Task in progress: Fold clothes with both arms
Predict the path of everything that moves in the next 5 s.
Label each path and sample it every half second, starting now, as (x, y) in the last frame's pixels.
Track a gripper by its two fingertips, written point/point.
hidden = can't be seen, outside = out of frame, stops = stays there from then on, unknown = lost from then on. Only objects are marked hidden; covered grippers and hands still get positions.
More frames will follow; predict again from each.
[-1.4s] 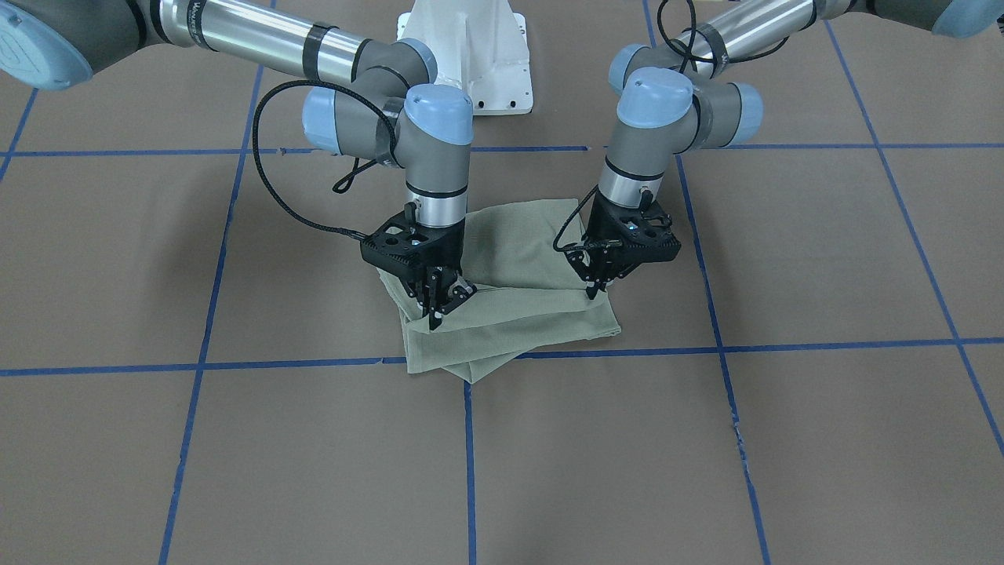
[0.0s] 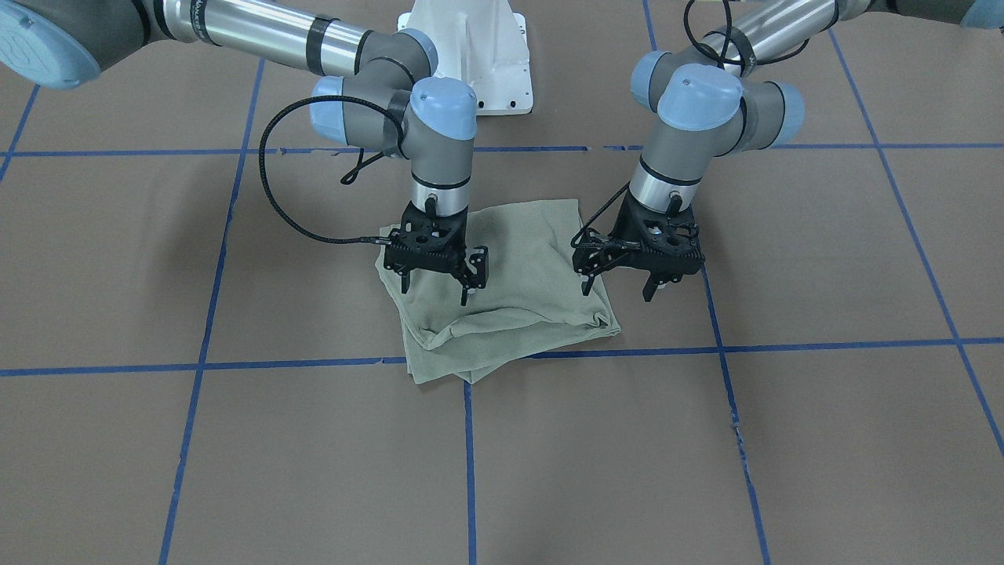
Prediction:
robot's left gripper: (643, 298)/(587, 292) (643, 298)/(587, 292) (639, 292)/(582, 284) (671, 275)/(613, 264) (893, 249)/(822, 230) outside/(994, 196) outside outside/(997, 156) outside/(998, 160) stops
robot's right gripper: (462, 302)/(409, 291) (427, 366)/(372, 348) (392, 405)/(332, 385) (307, 368)/(236, 364) (57, 308)/outside outside outside stops

